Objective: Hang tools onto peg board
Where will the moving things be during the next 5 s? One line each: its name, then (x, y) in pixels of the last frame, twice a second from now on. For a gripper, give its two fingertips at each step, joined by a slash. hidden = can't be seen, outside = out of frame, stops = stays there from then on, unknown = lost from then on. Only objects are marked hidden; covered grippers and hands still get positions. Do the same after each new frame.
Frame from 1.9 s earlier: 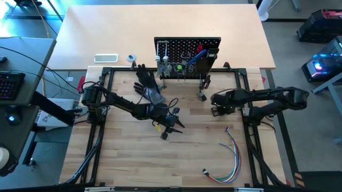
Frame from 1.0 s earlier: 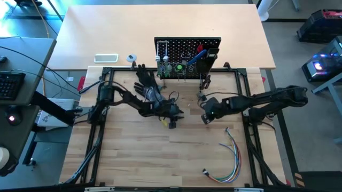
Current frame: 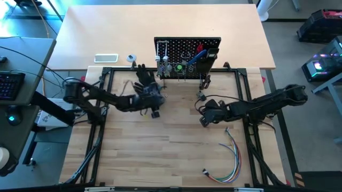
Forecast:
robot's left gripper: (163, 98)/(164, 103) (164, 95)/(165, 100) (157, 98)/(157, 104) (153, 98)/(154, 103) (158, 91)/(158, 97) (162, 90)/(161, 97) (162, 90)/(161, 97) (161, 94)/(160, 98) (162, 99)/(161, 103) (162, 102)/(161, 106) (163, 103)/(162, 109)
robot's right gripper: (202, 113)/(205, 111) (198, 113)/(201, 111) (189, 112)/(192, 109) (188, 113)/(190, 110) (185, 113)/(188, 110) stops

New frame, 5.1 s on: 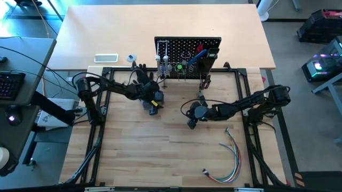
small silver metal part: hidden hidden hidden hidden hidden (180, 71) hidden hidden hidden (192, 70) (183, 100)
robot's left gripper: (163, 103)/(163, 109) (164, 102)/(164, 108) (163, 104)/(163, 106) (162, 109)/(162, 111) (164, 112)/(164, 114) (174, 82)/(174, 86) (193, 58)/(193, 62) (200, 48)/(201, 51) (199, 47)/(200, 50) (194, 68)/(194, 71) (184, 99)/(183, 102)

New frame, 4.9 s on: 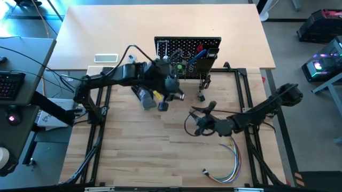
small silver metal part: (182, 97) (184, 111) (186, 116) (186, 116) (185, 117) (185, 118) hidden hidden hidden hidden (189, 107)
robot's left gripper: (184, 94)/(183, 97) (184, 110)/(183, 113) (187, 116)/(186, 119) (187, 116)/(186, 119) (187, 117)/(186, 120) (187, 118)/(185, 121) (187, 118)/(186, 120) (189, 120)/(188, 122) (189, 119)/(188, 122) (190, 115)/(188, 118) (188, 111)/(185, 116)
robot's right gripper: (189, 111)/(191, 107) (191, 117)/(193, 113) (186, 116)/(188, 112) (184, 116)/(186, 112) (184, 115)/(184, 113) (183, 117)/(184, 115) (182, 118)/(183, 115) (181, 118)/(182, 114) (182, 115)/(183, 112) (184, 112)/(185, 110) (187, 108)/(188, 106)

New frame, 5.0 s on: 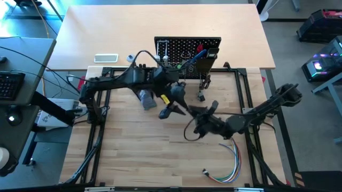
small silver metal part: (189, 107) (194, 97) (201, 74) (207, 51) (212, 34) (209, 37) hidden hidden hidden hidden hidden
robot's left gripper: (188, 111)/(185, 116) (181, 101)/(178, 108) (175, 109)/(173, 116) (178, 118)/(175, 124) (179, 126)/(176, 132) (179, 126)/(176, 133) (179, 126)/(176, 133) (178, 126)/(175, 132) (178, 118)/(175, 125) (153, 94)/(152, 102) (130, 92)/(131, 100)
robot's right gripper: (187, 108)/(188, 106) (193, 97)/(195, 95) (210, 67)/(212, 65) (219, 36)/(221, 34) (211, 32)/(213, 30) (209, 36)/(210, 35) (207, 39)/(209, 37) (208, 39)/(210, 35) (221, 40)/(224, 35) (236, 60)/(238, 54) (233, 76)/(234, 71)

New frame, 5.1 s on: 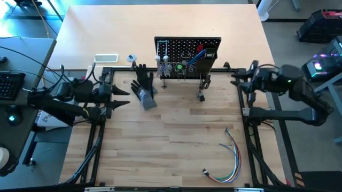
robot's left gripper: (130, 94)/(131, 101) (136, 103)/(136, 110) (139, 102)/(139, 109) (138, 99)/(138, 106) (140, 100)/(141, 106) (147, 104)/(147, 110) (151, 107)/(151, 114) stops
robot's right gripper: (230, 80)/(231, 75) (219, 92)/(220, 87) (215, 101)/(215, 96) (217, 105)/(217, 101) (215, 121)/(216, 118) (221, 131)/(223, 125) (223, 132)/(228, 125) (226, 133)/(230, 126) (226, 132)/(228, 129) (224, 128)/(225, 125) (218, 122)/(220, 119)

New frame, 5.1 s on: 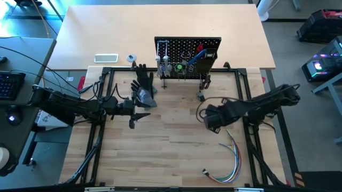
robot's left gripper: (151, 107)/(151, 114) (151, 107)/(151, 114) (151, 107)/(151, 114) (151, 107)/(151, 114) (151, 107)/(151, 114) (151, 107)/(151, 114) (151, 107)/(151, 114) (151, 107)/(151, 114) (151, 107)/(151, 114) (151, 107)/(151, 113) (143, 98)/(144, 105)
robot's right gripper: (216, 118)/(217, 115) (206, 89)/(208, 85) (207, 51)/(210, 46) (211, 30)/(214, 27) (206, 41)/(208, 38) (207, 46)/(209, 42) (207, 46)/(209, 42) (207, 47)/(209, 42) (208, 44)/(212, 37) (226, 40)/(231, 32) (247, 57)/(250, 49)

